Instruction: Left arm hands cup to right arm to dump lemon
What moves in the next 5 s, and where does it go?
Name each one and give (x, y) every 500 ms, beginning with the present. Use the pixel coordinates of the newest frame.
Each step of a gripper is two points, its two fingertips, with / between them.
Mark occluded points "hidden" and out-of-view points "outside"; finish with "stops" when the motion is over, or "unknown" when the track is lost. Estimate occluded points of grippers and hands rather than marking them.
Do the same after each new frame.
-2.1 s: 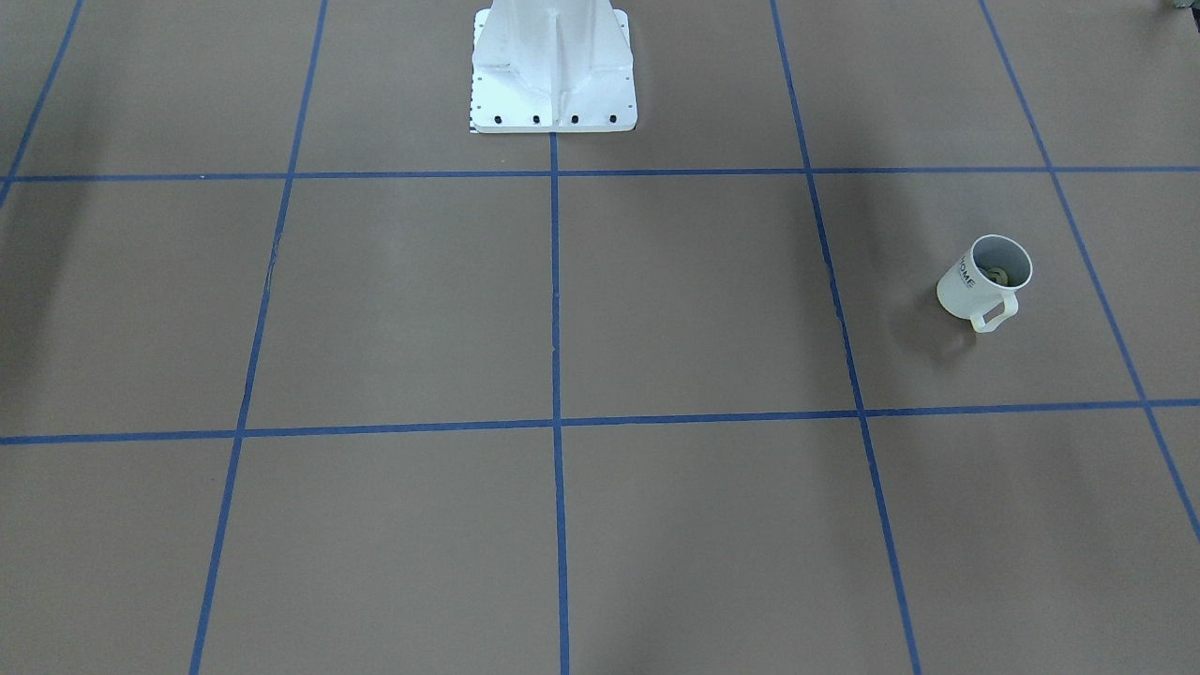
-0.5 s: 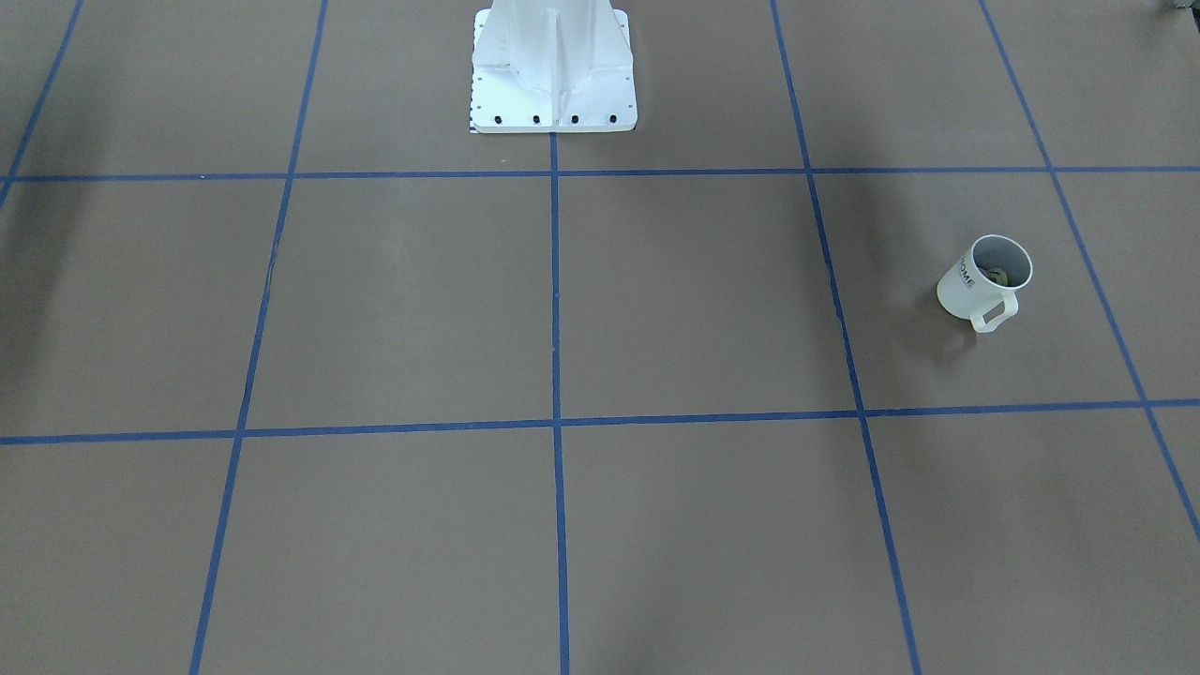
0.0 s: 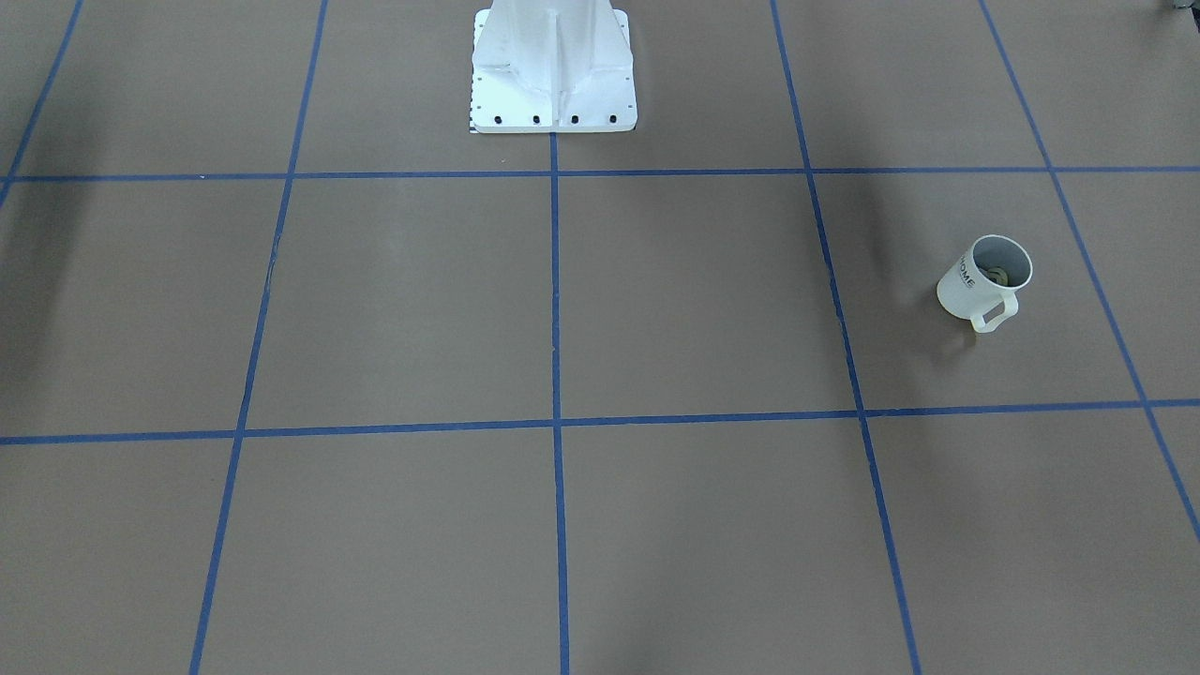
robot's left gripper: outside outside outside/(1148, 282) (1147, 293)/(1090, 287) (1082, 275)/(1026, 273) (1071, 254)/(1023, 251) (1054, 287)/(1010, 284) (1046, 286)/(1006, 283) (1040, 271)/(1002, 266) (1026, 268)/(1005, 265) (1014, 267)/(1000, 265)
robot's right gripper: outside outside (34, 287)/outside (87, 286)/(5, 311) (88, 285)/(6, 310) (90, 285)/(8, 310) (93, 288)/(10, 313) (96, 290)/(14, 314) (100, 292)/(17, 315) (106, 295)/(23, 318) (110, 295)/(28, 318)

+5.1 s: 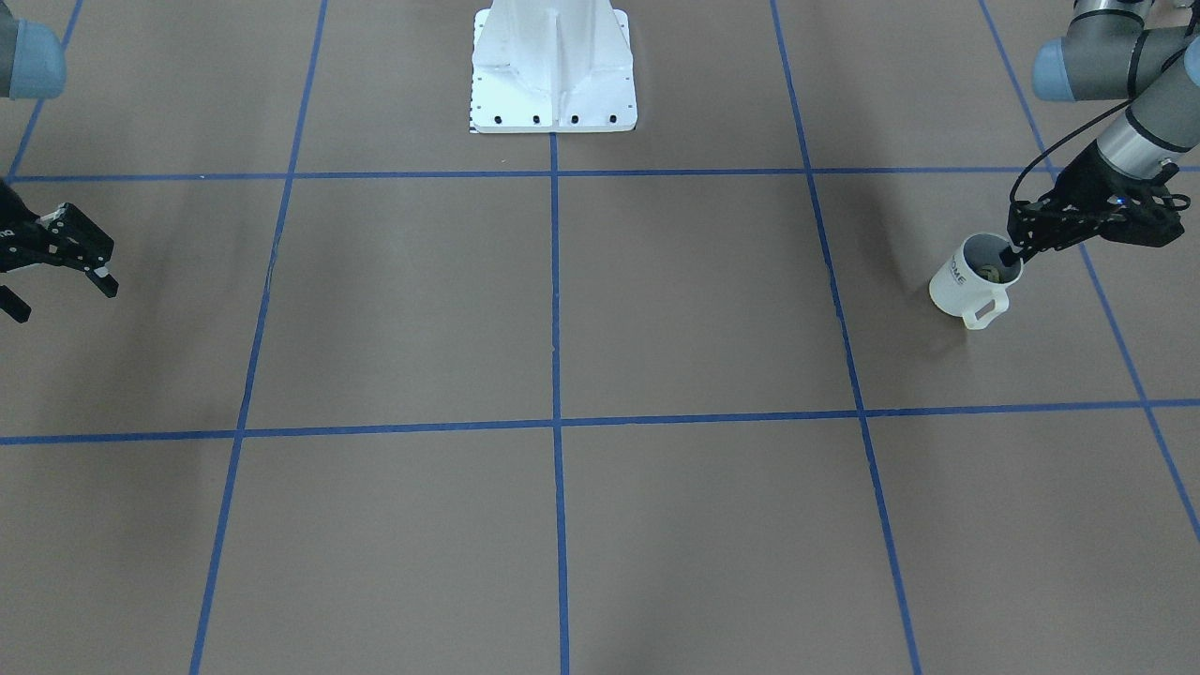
white HOME mug: (975, 279) (966, 271) (955, 263) (915, 272) (870, 278) (802, 270) (717, 241) (670, 222) (636, 208) (626, 202) (616, 196)
robot's left gripper: (1013, 266)/(1002, 265) (1006, 260)/(1004, 260) (997, 252)/(995, 252) (960, 251)/(957, 251) (912, 251)/(910, 252) (838, 235)/(837, 236) (751, 206)/(749, 207) (704, 189)/(703, 190) (667, 174)/(665, 175) (658, 168)/(656, 169) (654, 163)/(652, 164)
robot's right gripper: (110, 295)/(28, 318) (116, 294)/(34, 318) (183, 289)/(105, 326) (363, 263)/(304, 317) (491, 236)/(431, 292) (547, 216)/(490, 262) (587, 194)/(535, 234) (605, 181)/(553, 219) (619, 168)/(568, 206) stops

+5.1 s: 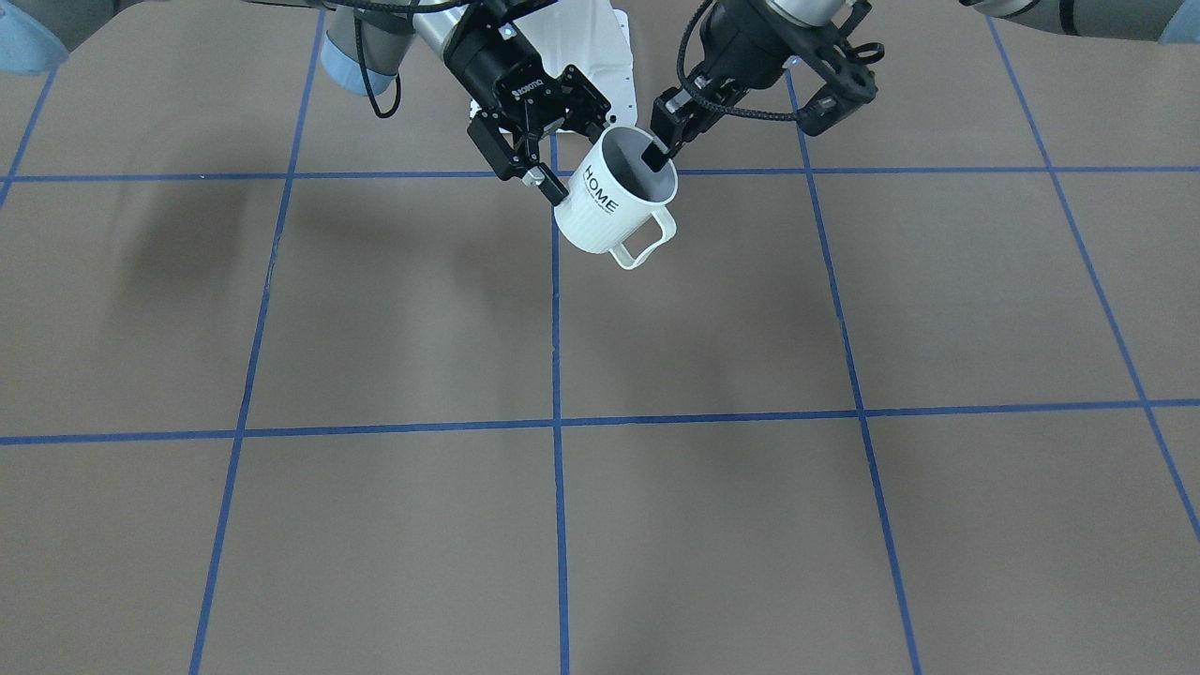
white HOME mug: (615, 195) (607, 185) (601, 178) (595, 171) (591, 165) (587, 161) (584, 161) (570, 168) (539, 184) (508, 200) (393, 192)
yellow-green lemon slice: hidden hidden hidden hidden hidden hidden hidden hidden hidden (499, 210) (391, 202)
robot's left gripper: (653, 162)/(651, 163) (644, 154)/(642, 155) (635, 144)/(633, 145) (631, 139)/(629, 140) (627, 136)/(625, 137) (625, 131)/(619, 133) (645, 109)/(602, 122) (674, 104)/(618, 115) (767, 149)/(711, 158) (921, 206)/(860, 215) (1089, 237)/(1013, 237)
robot's right gripper: (619, 166)/(567, 202) (617, 167)/(565, 203) (616, 168)/(564, 203) (615, 169)/(562, 203) (614, 169)/(561, 202) (613, 172)/(565, 202) (613, 170)/(566, 200) (609, 171)/(561, 201) (600, 177)/(544, 211) (551, 210)/(481, 245) (463, 203)/(378, 234)

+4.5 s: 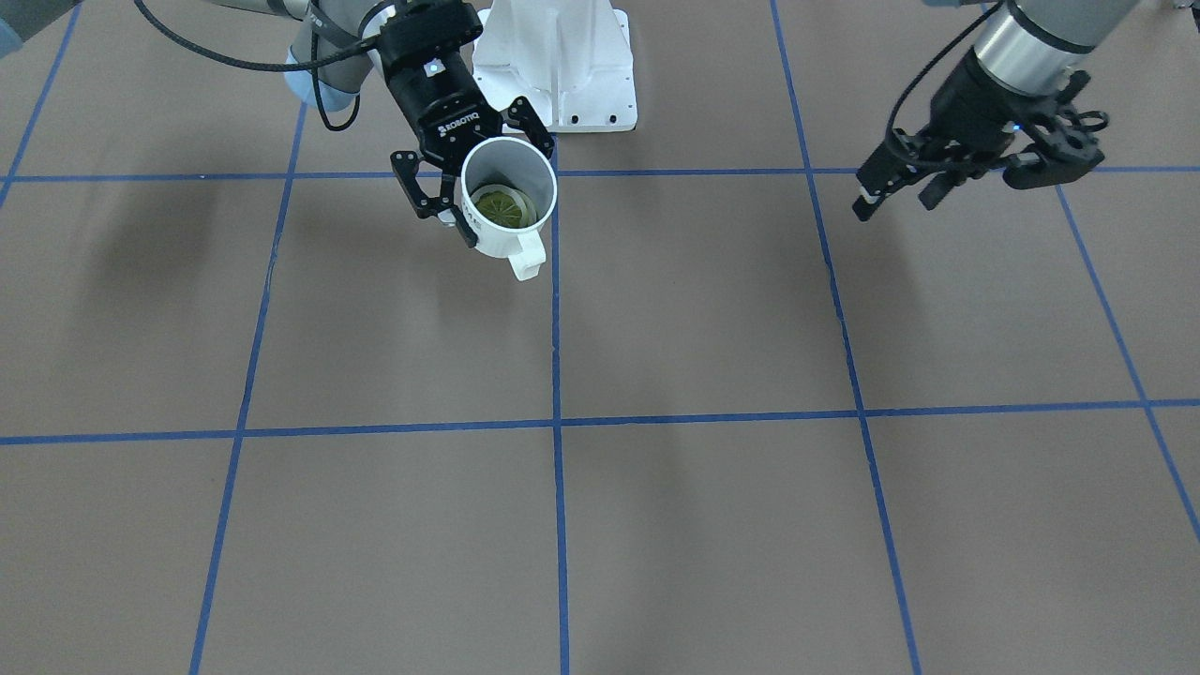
white HOME mug: (506, 201) (388, 191) (269, 182) hidden hidden hidden hidden hidden hidden hidden hidden
yellow-green lemon slice: (499, 210) (386, 202) (274, 193) hidden hidden hidden hidden hidden hidden hidden hidden
robot's left gripper: (929, 207)/(867, 216) (1097, 238)/(1020, 239) outside/(1189, 260) outside outside outside outside outside outside stops
robot's right gripper: (548, 211)/(478, 246) (458, 203)/(372, 233) (345, 193)/(253, 221) (200, 194)/(106, 219) (62, 211)/outside outside outside outside outside outside outside

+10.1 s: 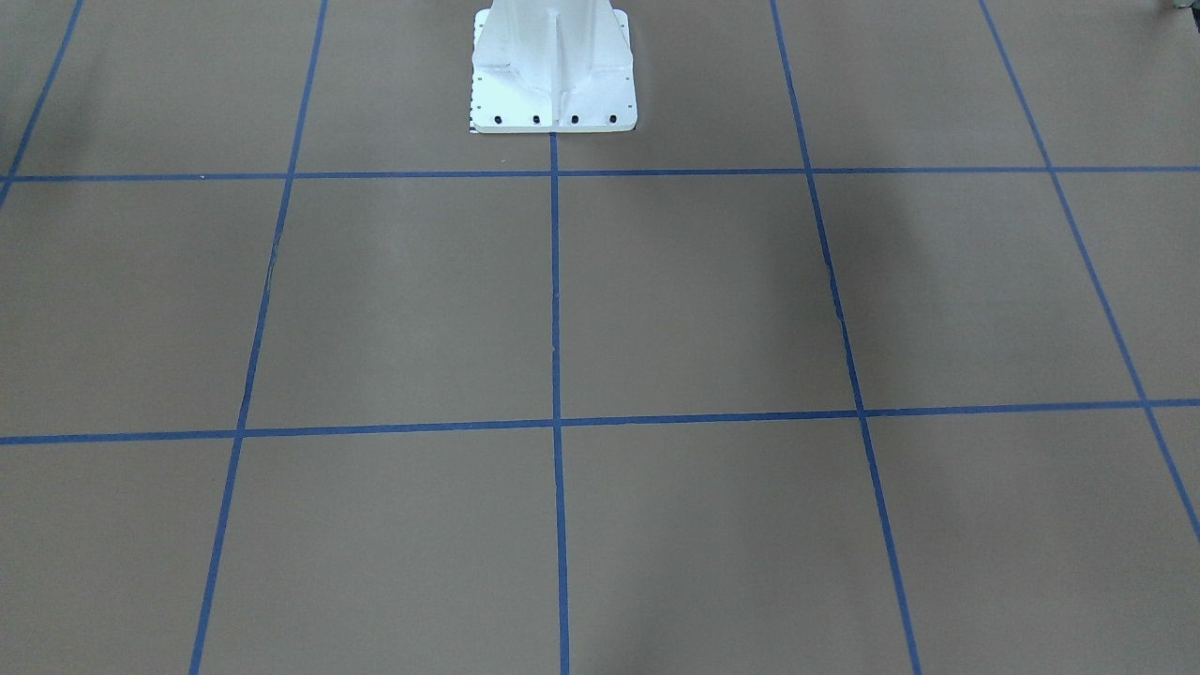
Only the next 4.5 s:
white HOME mug: hidden hidden hidden hidden hidden hidden hidden (9, 366) (122, 352) (310, 330)
robot's left gripper: outside outside outside outside outside outside outside outside outside (1198, 310)/(1120, 294)
robot's right gripper: outside outside outside outside outside outside outside outside (210, 355)/(126, 407) (447, 322)/(370, 364)

